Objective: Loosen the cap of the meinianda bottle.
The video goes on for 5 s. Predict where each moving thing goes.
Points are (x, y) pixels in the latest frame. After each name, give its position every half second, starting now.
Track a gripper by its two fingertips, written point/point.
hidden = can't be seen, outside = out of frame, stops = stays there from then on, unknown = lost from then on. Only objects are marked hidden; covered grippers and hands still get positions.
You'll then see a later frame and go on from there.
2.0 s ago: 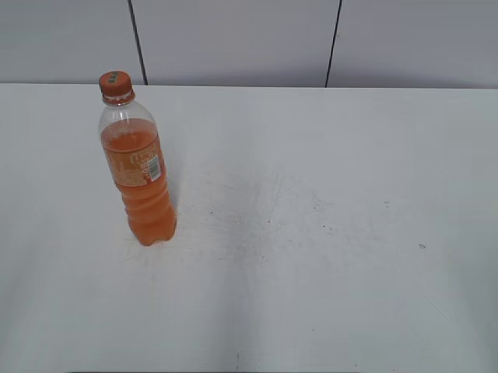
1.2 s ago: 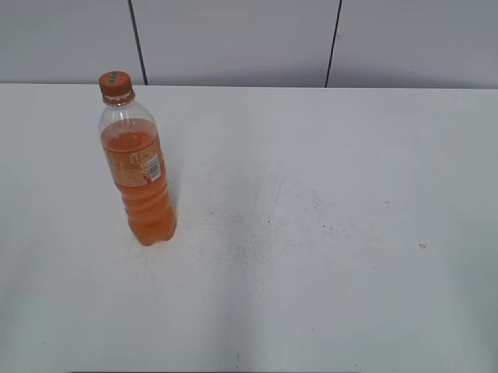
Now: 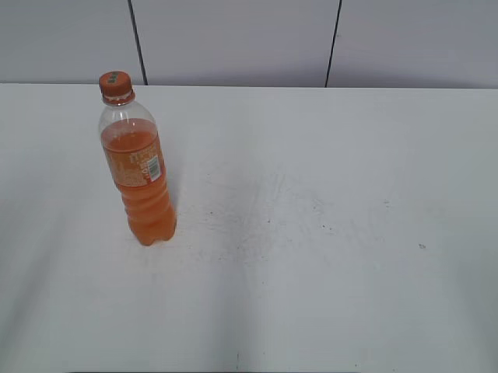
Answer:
orange soda bottle: (138, 167) (138, 167) (138, 167) (138, 167) (138, 167) (138, 167) (138, 167) (138, 167) (139, 164) (161, 161) (211, 156)
orange bottle cap: (115, 83) (115, 83) (115, 83) (115, 83) (115, 83) (115, 83) (115, 83) (116, 82) (119, 77) (145, 73) (201, 71)
robot's left gripper: outside outside outside (40, 157)/(75, 172) (51, 161)/(83, 191) (83, 153)/(98, 183) (121, 173)/(128, 201) (166, 170)/(171, 196) (168, 173)/(172, 191) (177, 175)/(180, 194) (232, 158)/(237, 180)

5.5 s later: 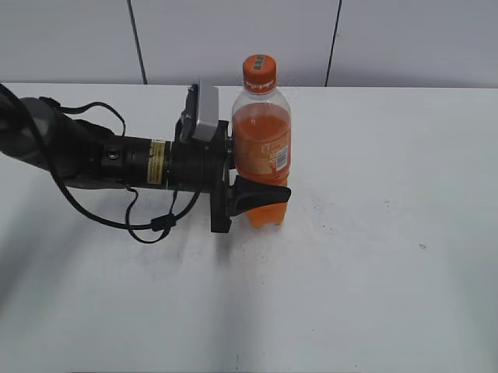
orange soda bottle: (262, 152) (264, 170) (265, 173) stops
orange bottle cap: (259, 68) (265, 92) (266, 97) stops
robot's left gripper: (288, 159)/(293, 182) (287, 176)/(292, 199) (289, 178)/(292, 202) stops
robot's right gripper: outside outside outside outside outside outside outside outside (349, 46)/(394, 58) (267, 70)/(315, 80) (250, 86)/(299, 94)

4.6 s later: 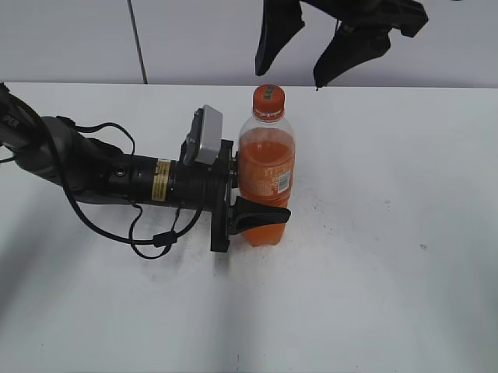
orange bottle cap: (268, 99) (269, 98) (269, 98) (271, 98) (272, 99) (271, 98) (269, 97) (270, 93) (272, 83) (346, 63) (423, 140)
robot's right gripper: (264, 71)/(313, 81) (244, 94)/(292, 101) (241, 98)/(288, 103) (256, 105)/(283, 107) (256, 112)/(276, 103) (270, 116)/(273, 96) (274, 116)/(269, 95) (277, 113)/(271, 91) (277, 101)/(276, 79) (330, 75)/(342, 62) (416, 149)/(433, 145)

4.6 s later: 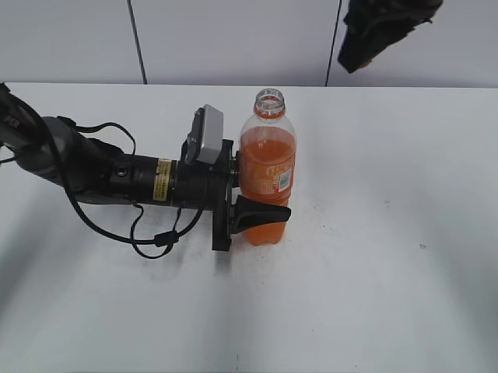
orange bottle cap: (361, 59) (438, 160) (464, 211) (450, 223) (440, 228) stops
robot's left gripper: (290, 181)/(293, 204) (289, 180)/(293, 203) (289, 180)/(293, 202) (288, 180)/(293, 203) (288, 180)/(293, 202) (288, 176)/(294, 209) (288, 163)/(295, 196) (292, 107)/(301, 144) (290, 9)/(302, 51) outside (67, 47)/(116, 51)
robot's right gripper: (354, 69)/(368, 59) (431, 178)/(449, 176) (451, 217)/(469, 216) (440, 227)/(467, 228) (435, 229)/(474, 231) (446, 198)/(486, 201) (456, 171)/outside (460, 165)/outside (475, 139)/outside outside outside

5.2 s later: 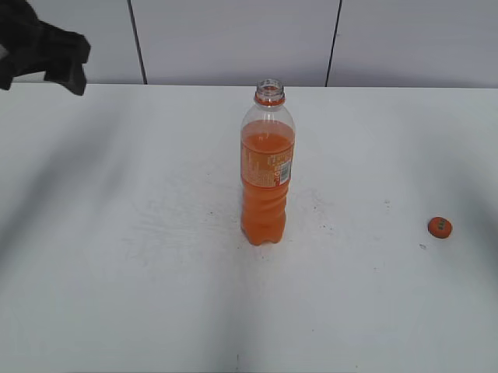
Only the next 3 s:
robot's left gripper: (33, 80)/(83, 81) outside/(27, 130) outside outside stops

